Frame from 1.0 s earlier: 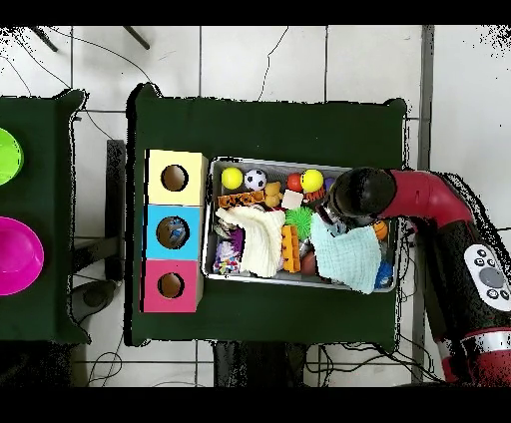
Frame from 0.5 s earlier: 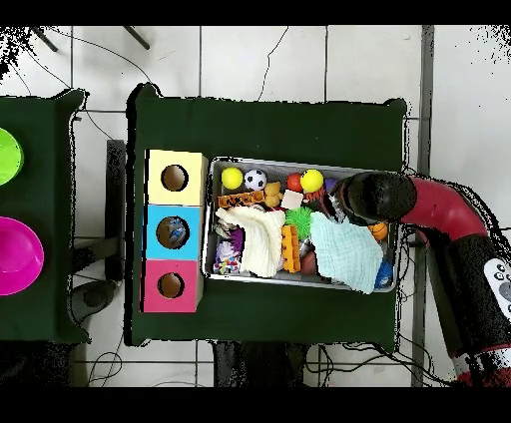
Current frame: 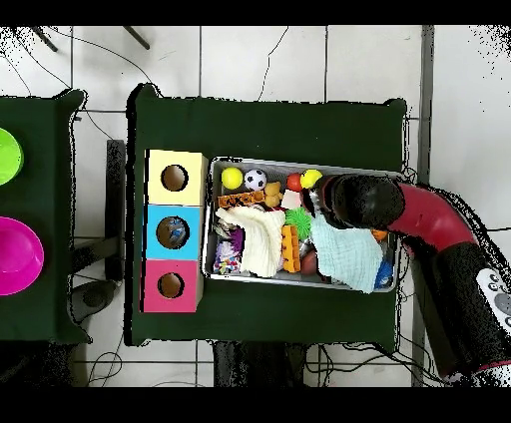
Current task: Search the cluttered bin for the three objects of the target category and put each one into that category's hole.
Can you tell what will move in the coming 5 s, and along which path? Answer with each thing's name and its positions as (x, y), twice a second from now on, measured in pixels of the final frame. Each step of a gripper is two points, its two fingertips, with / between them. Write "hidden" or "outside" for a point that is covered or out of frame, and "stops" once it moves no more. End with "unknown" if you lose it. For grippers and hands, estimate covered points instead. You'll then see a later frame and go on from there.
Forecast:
small blue toy: hidden hidden (200, 228) (185, 235) (178, 238) (172, 241) hidden hidden hidden hidden hidden
gripper: (310, 190)/(312, 189) (253, 192)/(255, 192) (206, 206)/(208, 206) (197, 210)/(199, 210) (195, 213)/(198, 214) (185, 219)/(188, 219) (173, 221)/(176, 221) (170, 215)/(173, 215) (175, 215)/(177, 216) (167, 217)/(179, 217) (165, 216)/(181, 217)

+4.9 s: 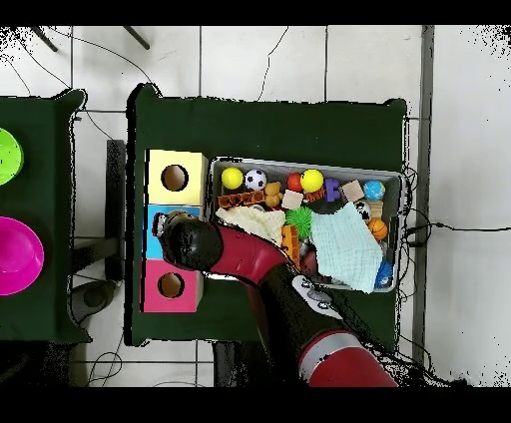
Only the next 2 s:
gripper: (164, 216)/(181, 217) (165, 216)/(181, 217) (175, 222)/(192, 224) (192, 219)/(210, 220) (211, 217)/(228, 220)

